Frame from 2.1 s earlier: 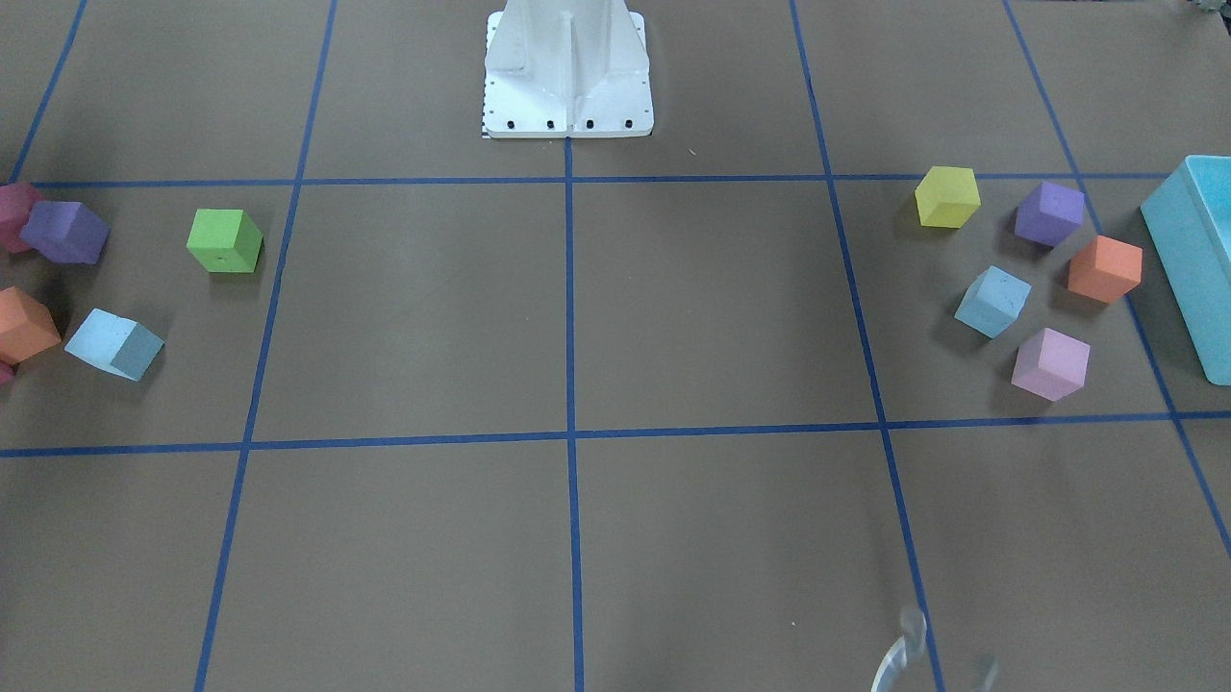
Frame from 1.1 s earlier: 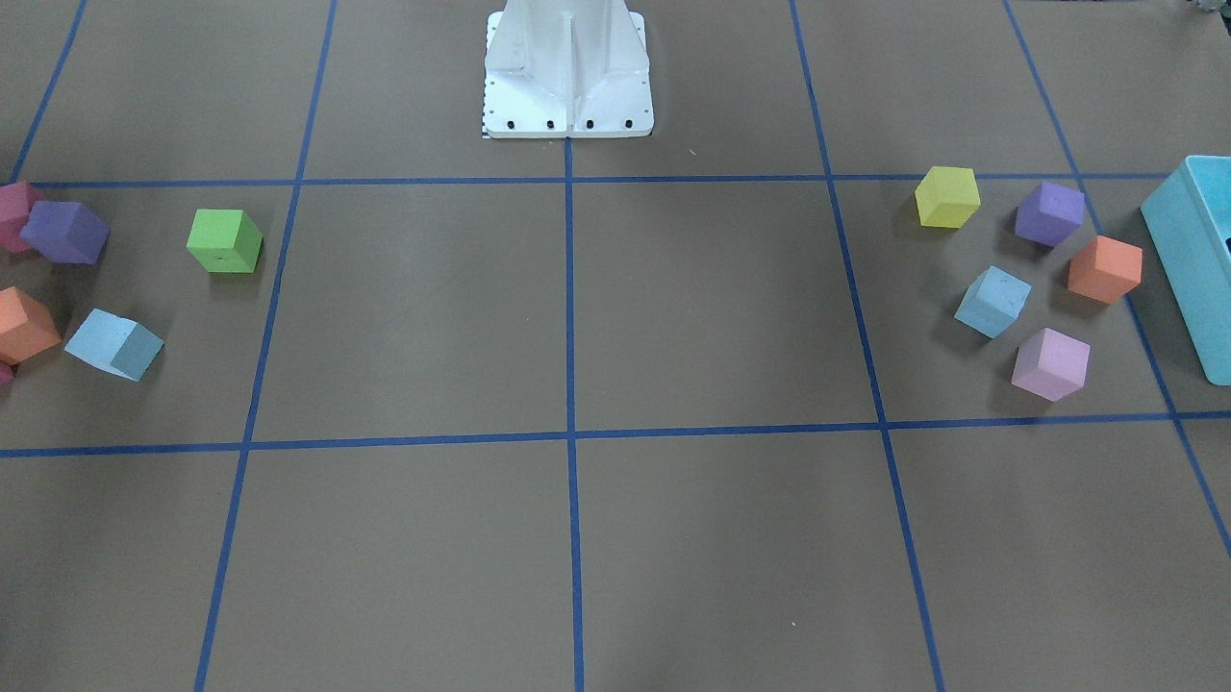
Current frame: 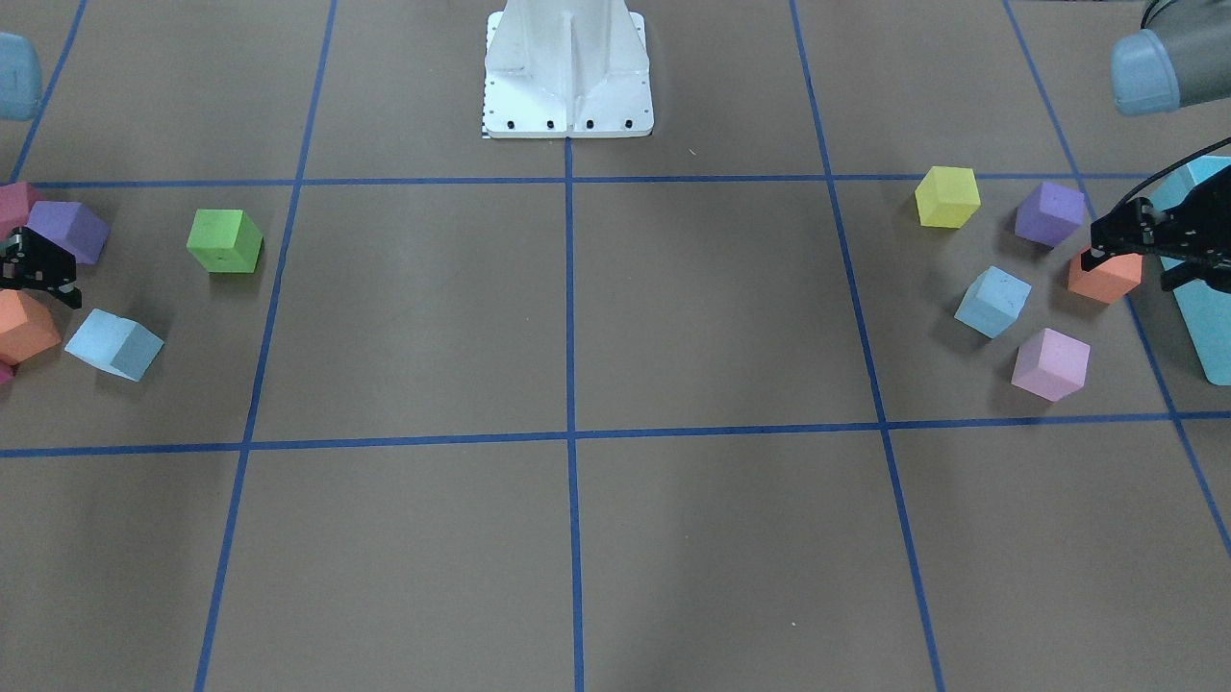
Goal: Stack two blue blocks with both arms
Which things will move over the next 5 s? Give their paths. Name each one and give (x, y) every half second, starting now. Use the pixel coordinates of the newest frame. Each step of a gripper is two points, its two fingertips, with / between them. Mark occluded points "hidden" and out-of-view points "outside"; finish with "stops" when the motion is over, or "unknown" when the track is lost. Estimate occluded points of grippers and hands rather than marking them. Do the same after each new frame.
robot's right gripper: (75, 303)/outside (100, 326)/(15, 360) (138, 321)/(64, 367) (141, 309)/(75, 360) (148, 308)/(90, 359) (144, 314)/(88, 367) (137, 319)/(81, 373) stops

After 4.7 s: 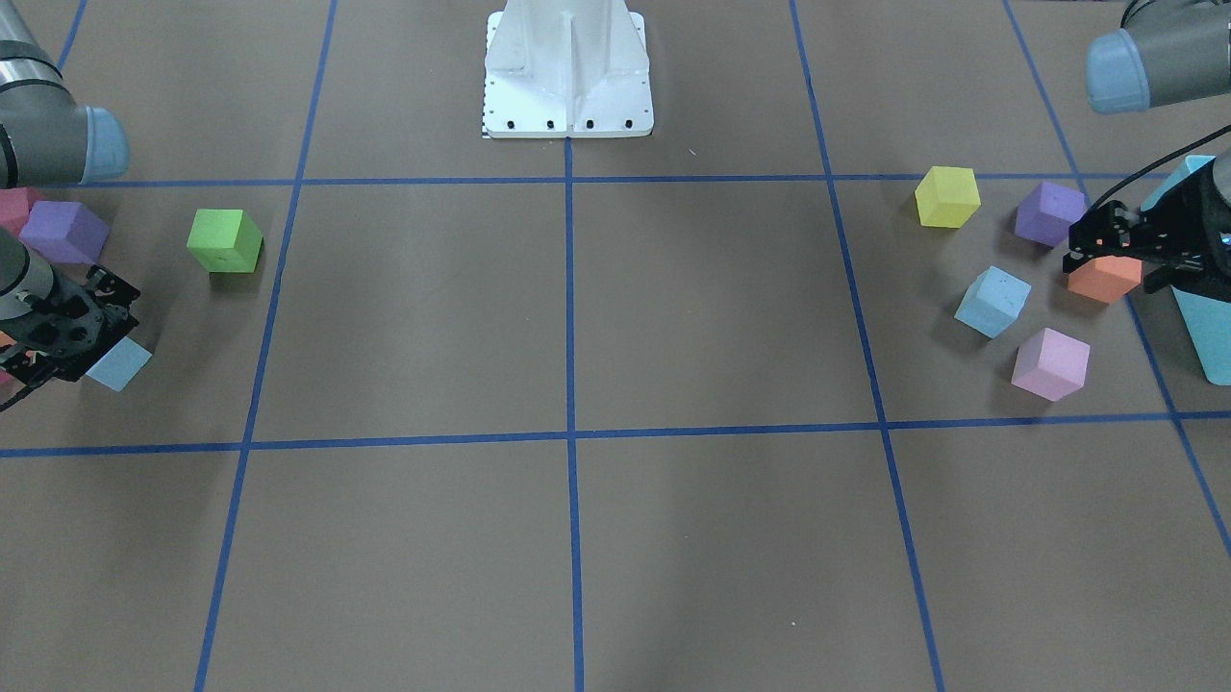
light blue block: (110, 356) (116, 354) (132, 350) (168, 341) (213, 329) (307, 307) (387, 290) (419, 290) (452, 290) (478, 296) (502, 303)
robot's left gripper: (1144, 287)/(1069, 267) (1144, 287)/(1069, 268) (1144, 289)/(1069, 268) (1137, 299)/(1064, 275) (1103, 306)/(1032, 283) (1079, 303)/(1011, 284) (1058, 301)/(992, 283) (1032, 303)/(969, 280) (1030, 309)/(967, 284) (1032, 314)/(970, 290) (1028, 318)/(968, 295)
robot's right gripper: (130, 323)/(74, 375) (133, 329)/(84, 374) (138, 338)/(104, 371) (165, 335)/(129, 368) (226, 308)/(183, 338) (339, 283)/(295, 305) (409, 273)/(366, 289) (451, 270)/(407, 282) (478, 282)/(435, 290) (512, 289)/(468, 295) (527, 299)/(485, 305)

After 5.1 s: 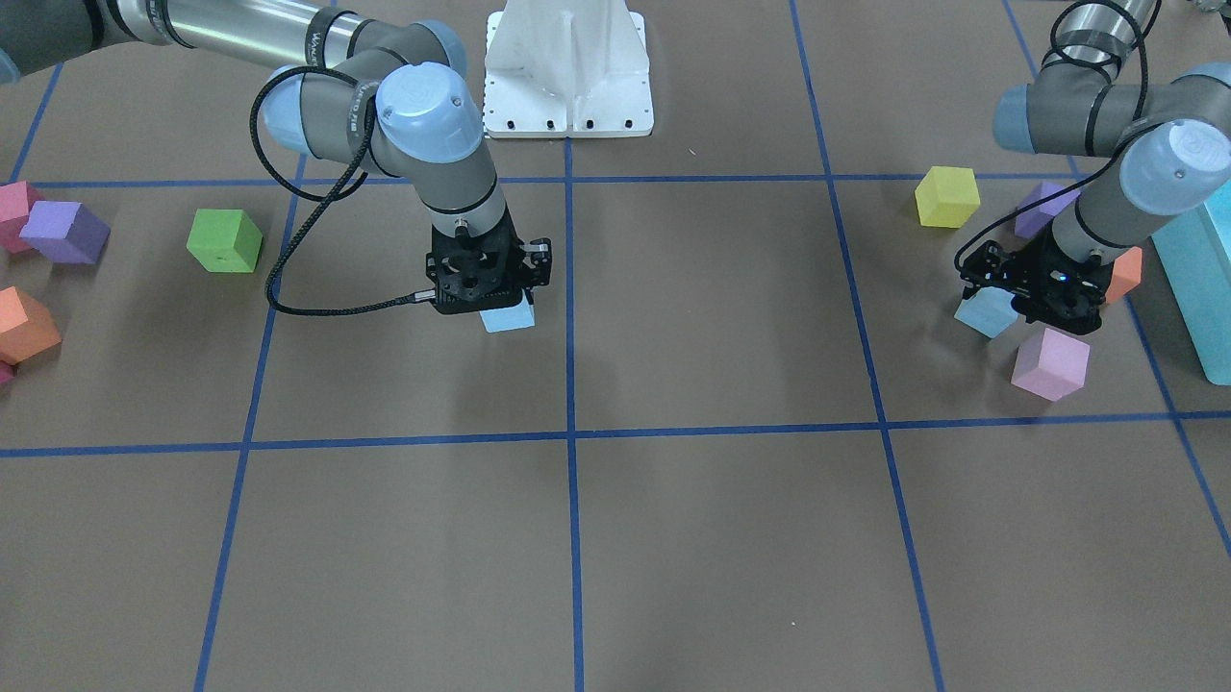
light blue block: (506, 304) (527, 320) (548, 336) (565, 349) (569, 355) stops
light blue block: (993, 302) (988, 300) (983, 298) (976, 295) (963, 289) (923, 300) (879, 313) (777, 327) (692, 334) (638, 338) (590, 340)
robot's left gripper: (1026, 318)/(968, 296) (1014, 316)/(966, 298) (1008, 314)/(966, 299) (994, 304)/(952, 289) (986, 300)/(943, 286) (984, 302)/(939, 289) (925, 315)/(875, 311) (808, 331)/(756, 336) (690, 342)/(638, 347) (642, 348)/(590, 352) (616, 341)/(565, 347)
robot's right gripper: (527, 300)/(485, 305) (541, 306)/(499, 311) (564, 333)/(521, 337) (587, 349)/(544, 353) (590, 355)/(546, 358) (600, 349)/(533, 357) (545, 362)/(472, 374) (420, 394)/(342, 411) (359, 407)/(279, 427) (343, 411)/(262, 430) (336, 412)/(255, 431)

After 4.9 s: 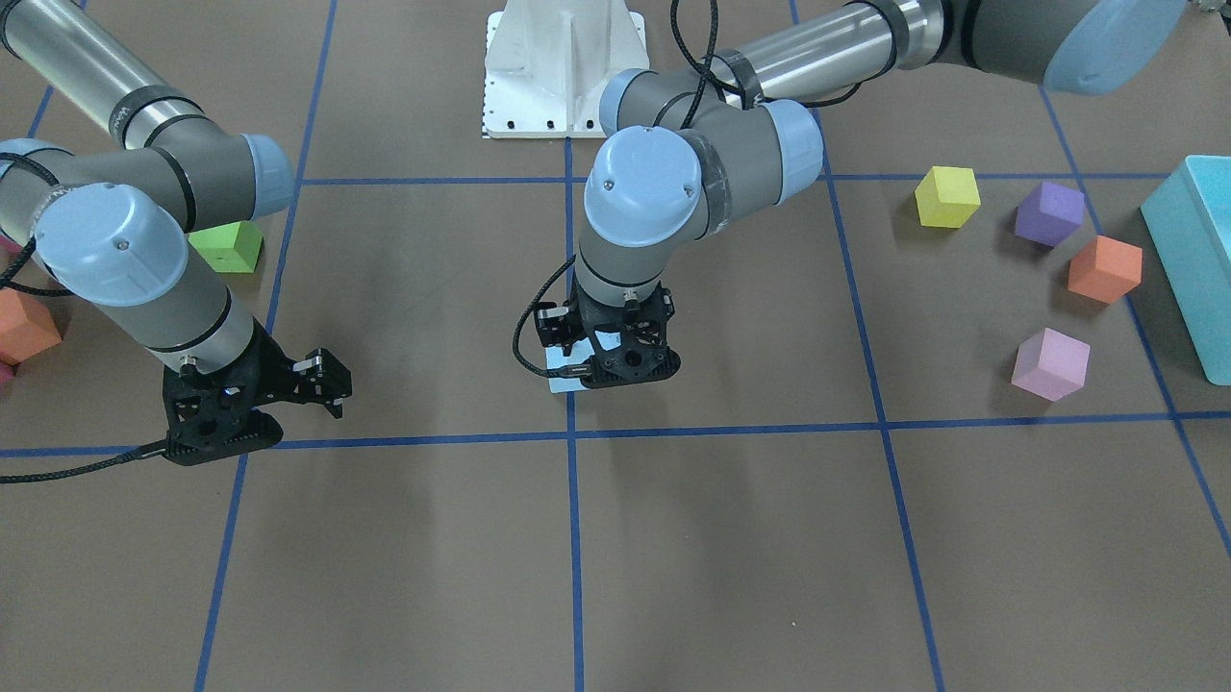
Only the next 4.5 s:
robot's left gripper: (619, 342)/(568, 347) (604, 341)/(553, 349) (603, 343)/(553, 350) (603, 345)/(548, 352) (605, 343)/(544, 351) (628, 346)/(551, 349) (837, 379)/(752, 361) (1161, 368)/(1059, 340) outside/(1222, 290) outside
robot's right gripper: (336, 412)/(256, 431) (333, 412)/(252, 430) (333, 411)/(252, 430) (332, 412)/(252, 431) (332, 412)/(251, 431) (302, 415)/(216, 435) (146, 404)/(50, 420) outside outside outside

